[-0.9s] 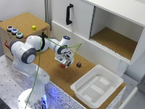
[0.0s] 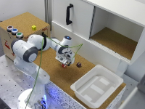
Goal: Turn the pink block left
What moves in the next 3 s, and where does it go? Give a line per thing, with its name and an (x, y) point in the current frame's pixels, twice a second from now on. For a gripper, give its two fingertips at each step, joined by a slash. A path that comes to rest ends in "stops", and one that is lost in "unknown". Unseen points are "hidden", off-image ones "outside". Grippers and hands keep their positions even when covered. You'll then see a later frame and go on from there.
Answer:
pink block: (63, 65) (62, 64) (61, 63) (62, 63) (62, 63) (62, 64) (63, 64)
gripper: (66, 63)/(64, 62) (65, 62)/(62, 61) (64, 59)/(61, 59) (64, 59)/(61, 60) (65, 59)/(62, 60) (67, 58)/(62, 60) (67, 57)/(61, 60)

